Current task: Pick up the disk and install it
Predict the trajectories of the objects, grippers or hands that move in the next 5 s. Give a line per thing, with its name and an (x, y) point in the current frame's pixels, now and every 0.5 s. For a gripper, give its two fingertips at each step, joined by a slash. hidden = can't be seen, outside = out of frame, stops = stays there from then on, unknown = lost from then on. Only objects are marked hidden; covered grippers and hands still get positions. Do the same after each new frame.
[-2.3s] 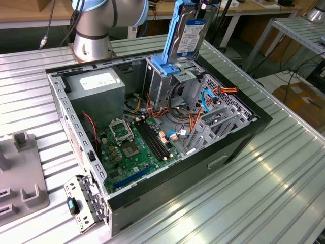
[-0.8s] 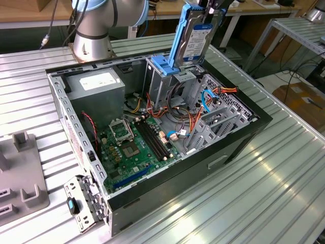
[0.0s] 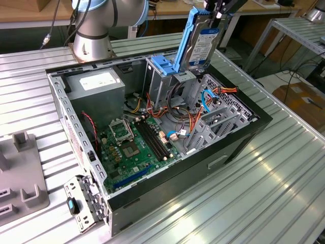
hard disk in blue caddy: (201, 40) (204, 42) (207, 45) (210, 47) (213, 49) (215, 51) (218, 54) (220, 55) stops
gripper: (207, 20)/(213, 26) (210, 23)/(217, 29) (213, 25)/(220, 31) (217, 27)/(224, 33) (221, 30)/(228, 36) (223, 31)/(231, 38) (226, 33)/(234, 40) (228, 34)/(235, 41) stops

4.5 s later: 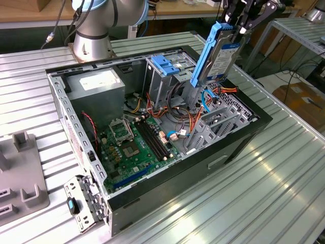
hard disk in blue caddy: (220, 55) (221, 56) (222, 57) (223, 59) (225, 60) (225, 60) (225, 60) (227, 62) (229, 64) (233, 67) (237, 70)
gripper: (228, 34)/(235, 41) (230, 35)/(237, 42) (232, 37)/(240, 44) (233, 38)/(241, 45) (233, 38)/(241, 45) (233, 38)/(241, 45) (233, 38)/(241, 45) (235, 40)/(243, 47) (239, 43)/(247, 50) (243, 46)/(252, 53) (247, 48)/(255, 56)

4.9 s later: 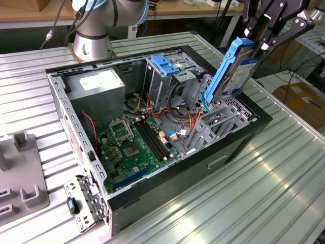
hard disk in blue caddy: (237, 70) (237, 70) (237, 71) (237, 72) (239, 73) (241, 75) (241, 77) (240, 80) (237, 83) stops
gripper: (246, 48)/(255, 55) (247, 49)/(256, 56) (247, 49)/(256, 56) (247, 49)/(256, 57) (249, 51)/(258, 59) (251, 53)/(260, 61) (252, 55)/(261, 62) (249, 57)/(258, 65) (247, 60)/(256, 68) stops

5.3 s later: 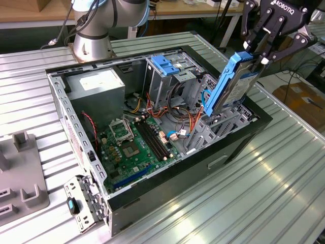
hard disk in blue caddy: (236, 83) (235, 84) (235, 87) (234, 89) (234, 89) (233, 91) (231, 93) (230, 96) (228, 99) (225, 103) (222, 107)
gripper: (246, 61)/(255, 69) (245, 61)/(254, 69) (246, 64)/(255, 72) (244, 67)/(253, 74) (243, 67)/(253, 75) (242, 68)/(251, 76) (242, 69)/(251, 77) (240, 72)/(249, 80) (238, 76)/(246, 84) (234, 82)/(243, 89) (232, 86)/(240, 93)

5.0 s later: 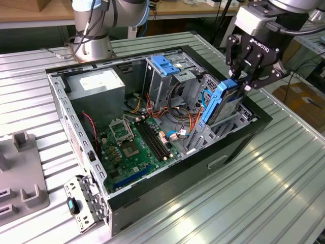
hard disk in blue caddy: (222, 107) (221, 109) (220, 111) (219, 113) (218, 114) (217, 116) (216, 119) (214, 122) (212, 125) (211, 128) (211, 128)
gripper: (232, 86)/(240, 93) (230, 89)/(238, 96) (230, 90)/(237, 98) (228, 93)/(236, 100) (227, 95)/(234, 102) (227, 95)/(234, 102) (226, 94)/(236, 103) (225, 95)/(235, 105) (222, 100)/(232, 109) stops

